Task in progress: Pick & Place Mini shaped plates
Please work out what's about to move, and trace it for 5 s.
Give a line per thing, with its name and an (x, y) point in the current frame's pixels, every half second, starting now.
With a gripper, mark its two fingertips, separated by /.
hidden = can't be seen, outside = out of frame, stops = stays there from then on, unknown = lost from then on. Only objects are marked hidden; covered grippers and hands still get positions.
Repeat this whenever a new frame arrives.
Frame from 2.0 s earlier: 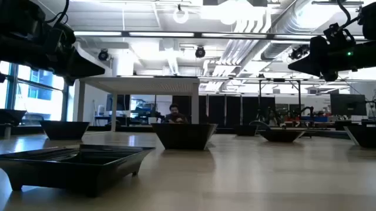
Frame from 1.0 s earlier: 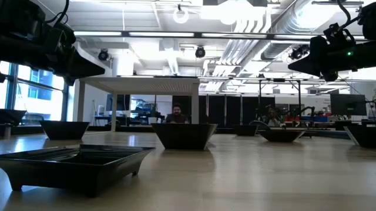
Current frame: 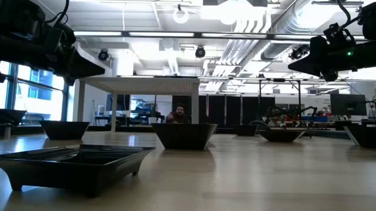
shallow black plate: (281, 136) (281, 136) (281, 136) (281, 136) (281, 136) (281, 136) (281, 136) (279, 135) (266, 123) (222, 67) hidden
robot's right gripper: (289, 67)/(289, 67) (289, 66)/(289, 67) (285, 54)/(285, 55) (271, 68)/(271, 68) (273, 95)/(273, 95) (270, 120)/(270, 122) (268, 134)/(267, 135) (268, 131)/(268, 131) (259, 115)/(259, 115) (218, 47)/(218, 47) (187, 59)/(187, 59)

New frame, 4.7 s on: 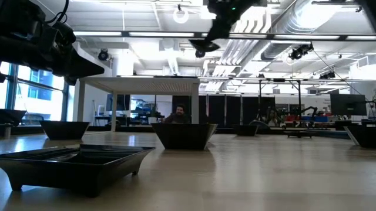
robot's left gripper: (104, 71)/(104, 71) (103, 72)/(103, 72) (103, 72)/(103, 72) (103, 72)/(103, 72) (103, 73)/(103, 73) (101, 87)/(101, 87) (98, 79)/(98, 79) (100, 72)/(100, 72) (100, 66)/(100, 66) (80, 82)/(80, 82) (59, 119)/(58, 121)
robot's right gripper: (201, 42)/(201, 42) (187, 71)/(187, 71) (182, 79)/(182, 79) (180, 81)/(180, 81) (182, 60)/(182, 60) (169, 49)/(169, 49) (207, 35)/(207, 35) (235, 44)/(235, 44) (240, 55)/(240, 55) (243, 58)/(243, 58) (243, 58)/(243, 58)

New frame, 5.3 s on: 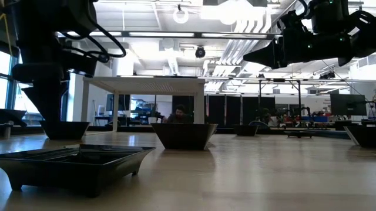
black square bowl: (65, 130) (72, 124) (128, 48) (143, 55) (153, 68) (157, 70) (159, 73) stops
robot's left gripper: (59, 125)/(58, 126) (68, 110)/(68, 110) (124, 34)/(124, 34) (145, 48)/(145, 48) (156, 62)/(156, 62) (156, 64)/(156, 64) (156, 66)/(157, 65) (154, 54)/(155, 53) (157, 42)/(158, 41) (156, 31)/(156, 31) (137, 24)/(137, 24)

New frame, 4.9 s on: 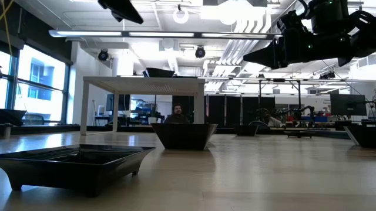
robot's left gripper: (141, 23)/(141, 23) (110, 32)/(110, 32) (61, 70)/(61, 70) (9, 109)/(4, 108) outside outside outside outside outside (66, 83)/(66, 83) (123, 34)/(123, 34)

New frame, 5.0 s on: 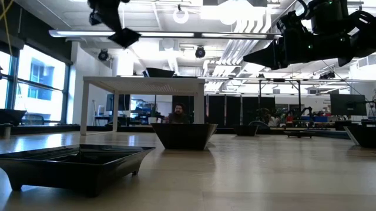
small black square dish: (124, 38) (133, 50) (139, 74) (138, 75) (137, 77) hidden hidden hidden hidden hidden hidden
robot's left gripper: (123, 35)/(123, 35) (128, 50)/(128, 50) (134, 72)/(134, 72) (135, 78)/(135, 78) (134, 80)/(134, 80) (129, 83)/(132, 81) (125, 67)/(125, 67) (135, 58)/(135, 58) (132, 60)/(132, 60) (116, 39)/(116, 39) (112, 35)/(112, 35)
robot's right gripper: (243, 59)/(243, 59) (243, 59)/(243, 59) (243, 59)/(243, 59) (243, 59)/(243, 59) (243, 59)/(243, 59) (243, 59)/(243, 59) (244, 64)/(244, 64) (244, 61)/(244, 61) (245, 68)/(245, 68) (257, 84)/(261, 86) (256, 104)/(263, 106)

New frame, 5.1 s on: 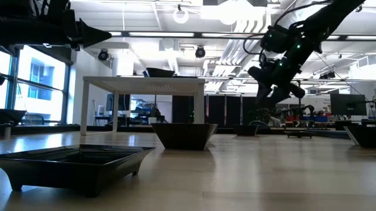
black square bowl: (245, 130) (245, 130) (245, 130) (241, 124) (231, 85) (209, 54) (186, 56) (163, 58) (159, 62) (159, 70) (159, 72)
robot's right gripper: (256, 105)/(265, 108) (255, 122)/(263, 124) (257, 127)/(261, 127) (253, 121)/(254, 121) (250, 81)/(250, 81) (208, 43)/(208, 43) (176, 45)/(176, 45) (172, 55)/(173, 55) (173, 61)/(174, 61) (171, 64)/(172, 65) (166, 41)/(166, 42)

